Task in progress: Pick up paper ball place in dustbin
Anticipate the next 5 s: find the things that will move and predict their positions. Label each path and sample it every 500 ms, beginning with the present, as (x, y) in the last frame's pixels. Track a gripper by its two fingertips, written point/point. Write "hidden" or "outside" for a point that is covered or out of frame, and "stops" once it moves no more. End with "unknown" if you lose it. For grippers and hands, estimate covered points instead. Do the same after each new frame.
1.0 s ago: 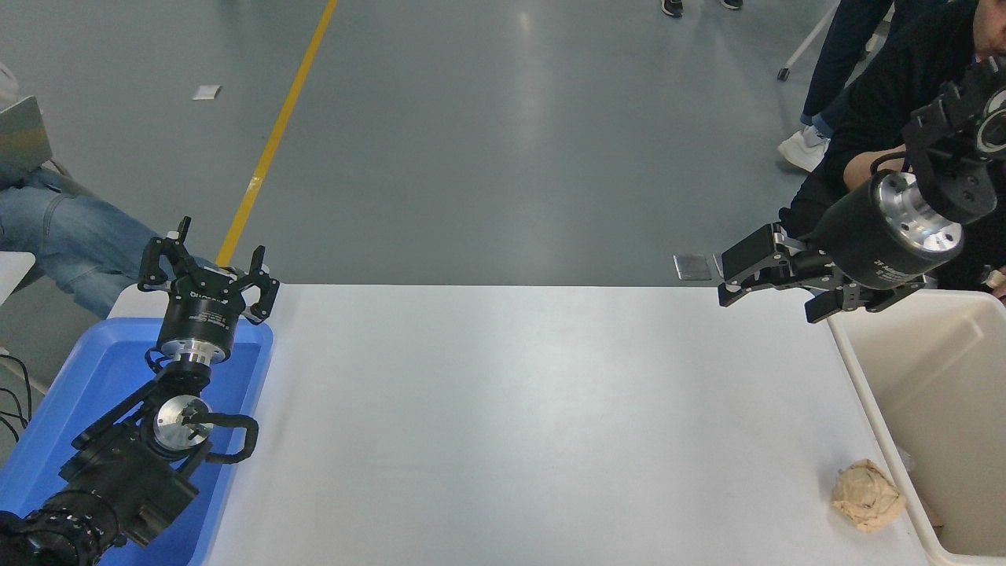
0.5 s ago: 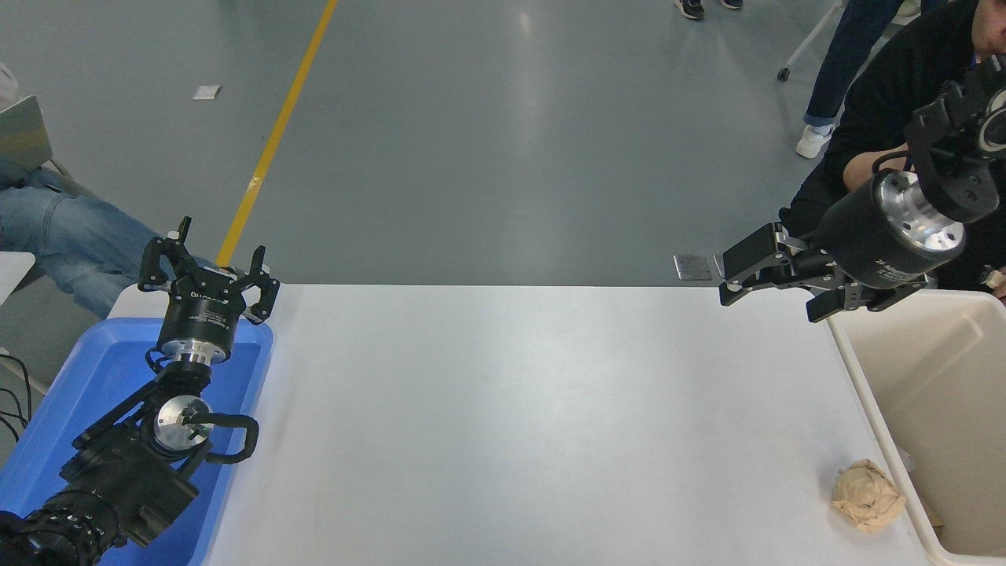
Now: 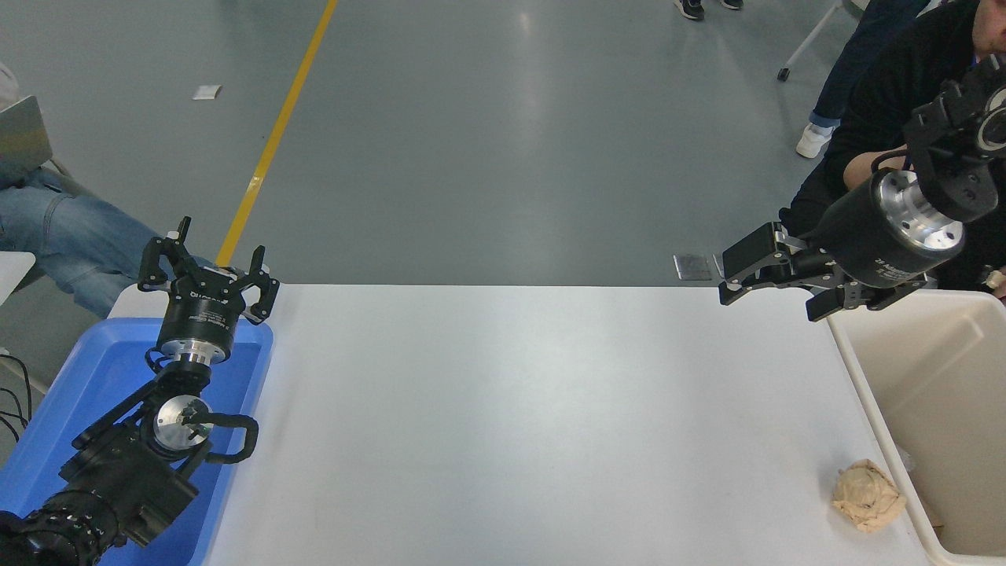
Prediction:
crumpled brown paper ball: (866, 495) (866, 495) (866, 495) (866, 495) (866, 495) (866, 495) (866, 496) (869, 498) (887, 502) (893, 424) (880, 289)
robot's right gripper: (729, 296)/(810, 312) (740, 300)/(821, 317) (750, 301)/(830, 321) (782, 313)/(863, 336) (833, 322)/(913, 342) (883, 406)/(965, 430) (860, 457)/(931, 499) (849, 468)/(912, 512) (890, 505)/(890, 505) (896, 406)/(896, 406) (877, 274)/(877, 274)

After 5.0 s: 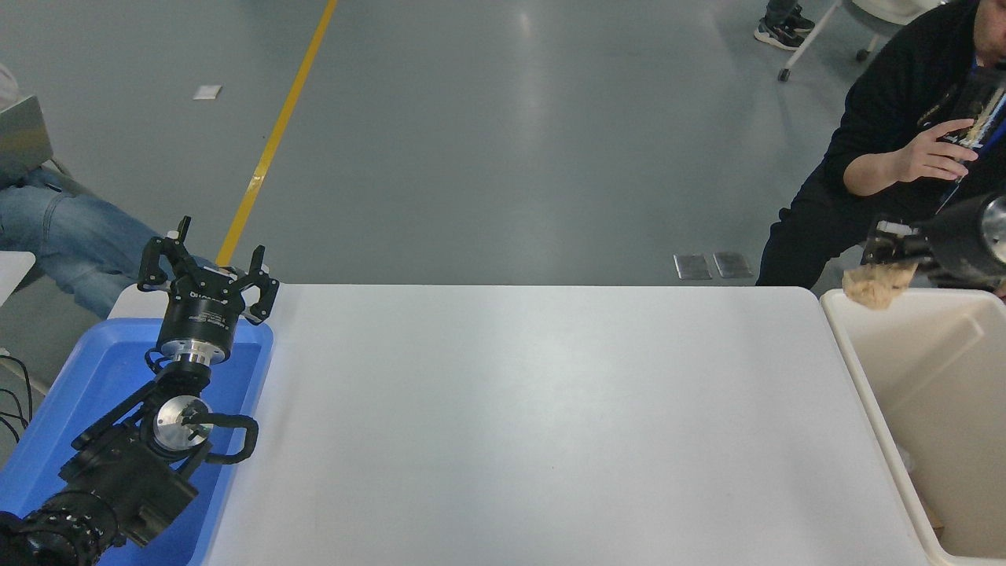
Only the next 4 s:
crumpled brown paper ball: (879, 280) (896, 221) (951, 267) (968, 326) (924, 405) hidden hidden hidden hidden
robot's right gripper: (878, 266)/(878, 266) (896, 201)/(896, 201) (974, 231)/(974, 231) (987, 311)/(995, 319) (958, 353)/outside (944, 308)/(995, 358) (840, 191)/(885, 235) (701, 182)/(757, 212) (668, 243)/(735, 262)

